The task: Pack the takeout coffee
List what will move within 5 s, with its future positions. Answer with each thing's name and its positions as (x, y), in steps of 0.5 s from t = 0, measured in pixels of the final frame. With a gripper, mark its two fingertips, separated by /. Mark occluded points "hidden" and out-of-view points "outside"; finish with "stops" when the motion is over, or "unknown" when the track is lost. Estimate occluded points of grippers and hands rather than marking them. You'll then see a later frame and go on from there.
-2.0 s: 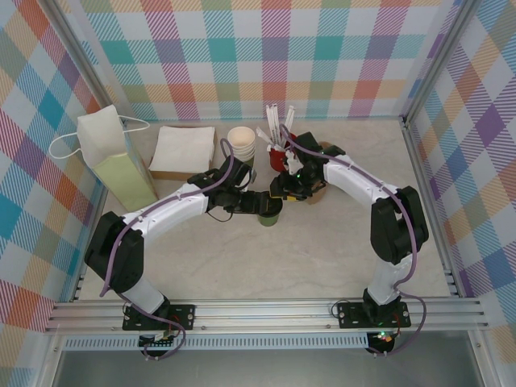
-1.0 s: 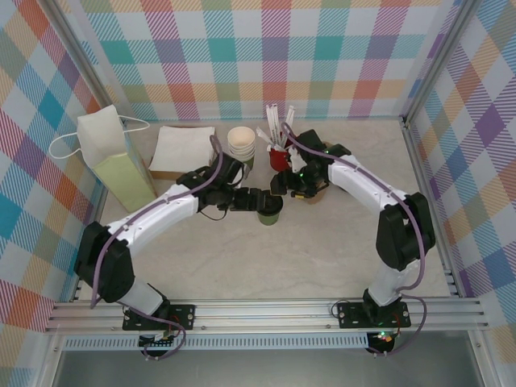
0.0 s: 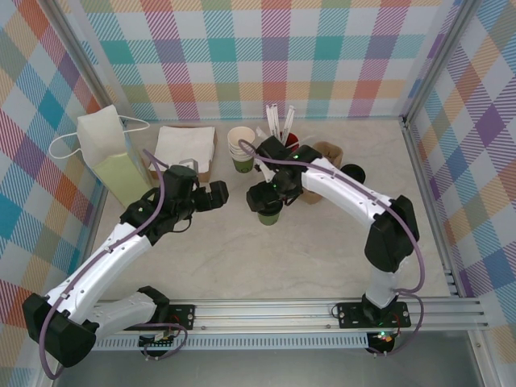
green coffee cup with black lid: (269, 210) (269, 210) (269, 210) (269, 210) (269, 210) (274, 214) (294, 215) (312, 216) (329, 216) stops
robot's right gripper: (256, 205)/(283, 194) (258, 210)/(284, 197) (258, 212)/(283, 199) (256, 214)/(280, 200) (257, 214)/(279, 201) (259, 215)/(282, 203) (281, 216)/(305, 206) (312, 215)/(338, 211) (316, 218)/(344, 214) (316, 216)/(345, 213) (316, 212)/(345, 209)

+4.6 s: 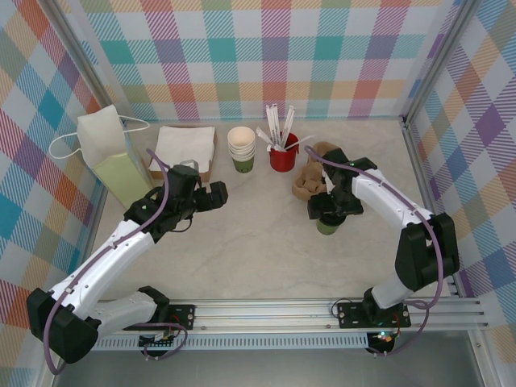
green paper bag with white handles: (117, 160) (117, 160) (117, 160) (117, 160) (117, 160) (117, 160) (117, 160) (117, 162) (117, 165) (124, 175) (156, 187)
robot's left gripper: (191, 195)/(220, 190) (191, 195)/(220, 189) (177, 176)/(207, 168) (128, 135)/(161, 125) (106, 131)/(133, 119) (116, 133)/(135, 122) (125, 132)/(130, 129) (125, 133)/(125, 133) (120, 140)/(120, 140) (116, 143)/(116, 143) (158, 159)/(158, 159)
robot's right gripper: (316, 216)/(345, 213) (316, 210)/(345, 207) (319, 191)/(350, 189) (315, 189)/(344, 188) (311, 192)/(339, 190) (309, 193)/(336, 191) (308, 194)/(335, 191) (308, 194)/(335, 191) (309, 194)/(336, 191) (312, 195)/(340, 194) (312, 195)/(340, 194)

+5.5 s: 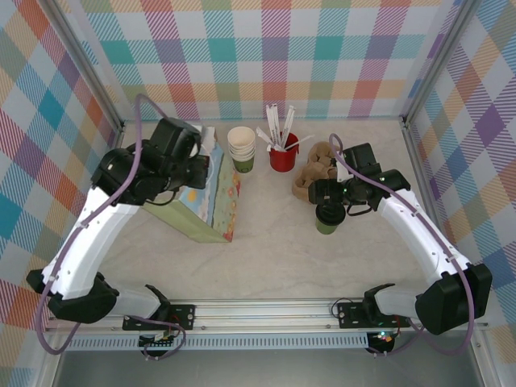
green paper bag with white handles: (193, 192) (231, 201) (240, 202) (248, 205) stops
brown pulp cup carrier: (318, 171) (318, 171) (318, 171) (318, 171) (318, 171) (318, 171) (318, 171) (318, 170) (322, 160) (331, 145) (325, 146)
robot's left gripper: (199, 165)/(199, 165) (237, 173)/(237, 173) (250, 176)/(255, 177) (242, 168)/(264, 175) (209, 164)/(239, 172) (205, 162)/(237, 170) (205, 162)/(237, 170) (204, 162)/(237, 169) (207, 162)/(240, 168) (224, 162)/(254, 168) (260, 159)/(281, 163)
robot's right gripper: (313, 194)/(342, 194) (315, 194)/(344, 193) (317, 193)/(346, 193) (329, 181)/(345, 188) (327, 178)/(337, 185) (324, 175)/(332, 181) (324, 176)/(328, 180) (324, 178)/(325, 179) (328, 168)/(329, 169) (339, 158)/(339, 158) (335, 162)/(335, 162)

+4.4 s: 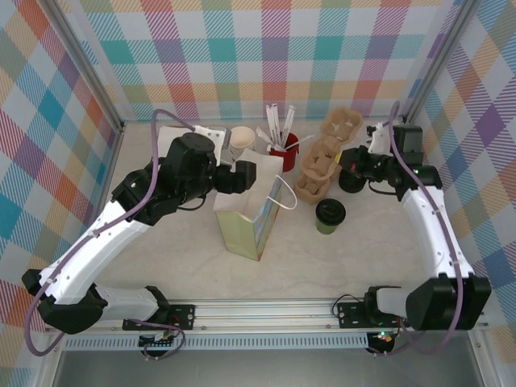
brown pulp cup carrier: (331, 144) (326, 146) (321, 148) (318, 149) (314, 149) (308, 151) (303, 155) (301, 158) (301, 158) (300, 159) (297, 161)
robot's left gripper: (221, 162)/(252, 168) (256, 160)/(278, 164) (278, 161)/(294, 163) (285, 163)/(293, 165) (289, 164)/(289, 164) (283, 167)/(283, 167) (282, 170)/(282, 170) (281, 172)/(281, 172) (281, 172)/(281, 172) (279, 172)/(280, 172) (256, 167)/(270, 169)
robot's right gripper: (337, 158)/(337, 158) (336, 161)/(336, 161) (331, 168)/(331, 168) (329, 168)/(329, 168) (328, 171)/(331, 170) (338, 171)/(351, 168) (316, 164)/(331, 151) (298, 166)/(313, 147) (292, 168)/(303, 151) (294, 166)/(301, 155) (292, 169)/(299, 157)

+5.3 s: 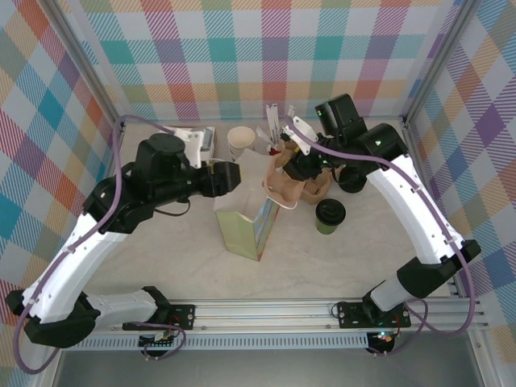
green paper bag with white handles: (248, 205) (248, 205) (248, 205) (251, 204) (253, 203) (254, 202) (255, 202) stops
brown pulp cup carrier: (290, 164) (259, 159) (246, 163) (247, 166) (252, 172) (255, 179) (255, 185) (256, 189) (257, 194) (258, 196) (259, 199)
robot's left gripper: (220, 169)/(240, 170) (200, 194)/(218, 187) (205, 202)/(223, 194) (207, 206)/(225, 199) (208, 211)/(224, 205) (209, 211)/(225, 205) (209, 211)/(224, 205) (208, 209)/(224, 202) (212, 206)/(226, 201) (215, 199)/(228, 194) (215, 189)/(229, 184)
robot's right gripper: (285, 167)/(292, 157) (258, 161)/(264, 156) (240, 172)/(246, 170) (241, 176)/(247, 174) (251, 176)/(259, 173) (254, 182)/(262, 177) (257, 185)/(265, 179) (259, 190)/(267, 182) (261, 194)/(269, 187) stops

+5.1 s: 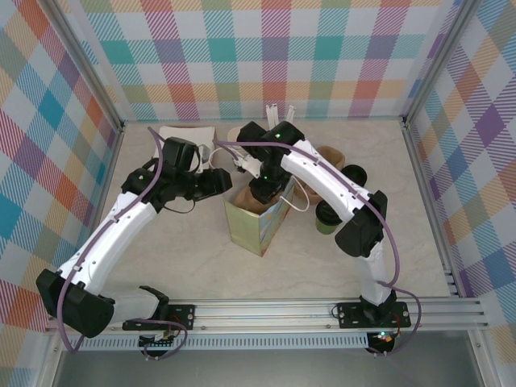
brown pulp cup carrier: (259, 200) (260, 203) (260, 207) (260, 210) (260, 210) (260, 210) (260, 210) (260, 210) (260, 210) (256, 211) (249, 212)
robot's left gripper: (216, 188)/(229, 183) (218, 187)/(230, 183) (219, 187)/(232, 182) (220, 188)/(233, 183) (213, 183)/(232, 176) (206, 162)/(227, 160) (231, 131)/(250, 138) (251, 145)/(268, 157) (253, 150)/(260, 155) (254, 153)/(254, 153) (244, 158)/(244, 158)
robot's right gripper: (264, 199)/(271, 191) (265, 201)/(272, 192) (263, 204)/(274, 191) (258, 200)/(273, 183) (259, 186)/(278, 167) (275, 163)/(305, 147) (304, 172)/(335, 167) (316, 178)/(347, 175) (317, 180)/(348, 178) (319, 179)/(351, 178) (322, 179)/(354, 179)

